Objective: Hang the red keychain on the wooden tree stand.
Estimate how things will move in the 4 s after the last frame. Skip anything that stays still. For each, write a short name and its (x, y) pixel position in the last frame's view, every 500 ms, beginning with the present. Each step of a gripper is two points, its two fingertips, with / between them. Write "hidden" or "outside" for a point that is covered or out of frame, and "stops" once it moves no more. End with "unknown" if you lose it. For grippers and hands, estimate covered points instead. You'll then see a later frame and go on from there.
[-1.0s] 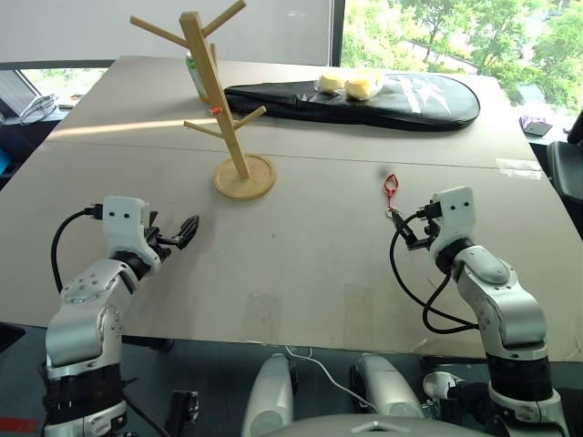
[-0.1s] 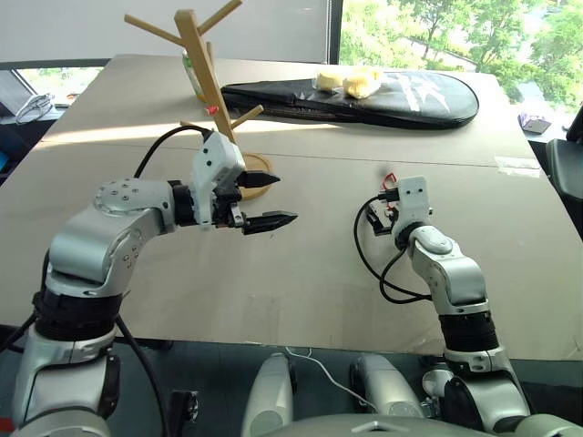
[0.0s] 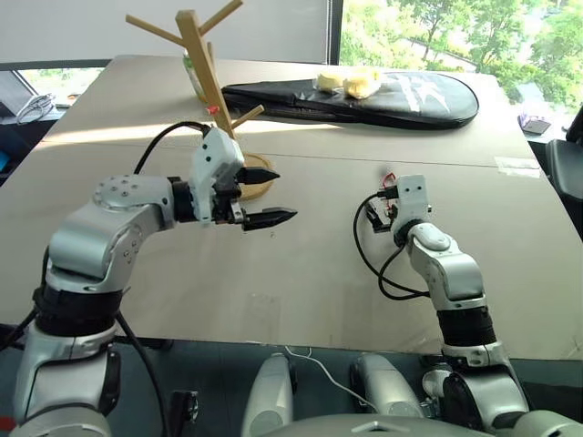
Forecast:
red keychain: (391, 195) (391, 194) (387, 195) (341, 170) (272, 138) (234, 129) (201, 117) (220, 122) (221, 127)
left gripper: (298, 212)/(281, 176) (296, 209)/(278, 172) (296, 206)/(275, 170) (264, 199)/(234, 170) (212, 179)/(171, 161) (172, 170)/(131, 158) (141, 162)/(100, 155) (140, 151)/(100, 144) (149, 152)/(110, 143)
right gripper: (367, 202)/(405, 195) (383, 198)/(396, 196) (385, 199)/(392, 196) (342, 178)/(347, 173) (277, 148)/(283, 140) (242, 138)/(247, 132) (212, 126)/(217, 118) (228, 129)/(232, 122) (267, 166)/(292, 123)

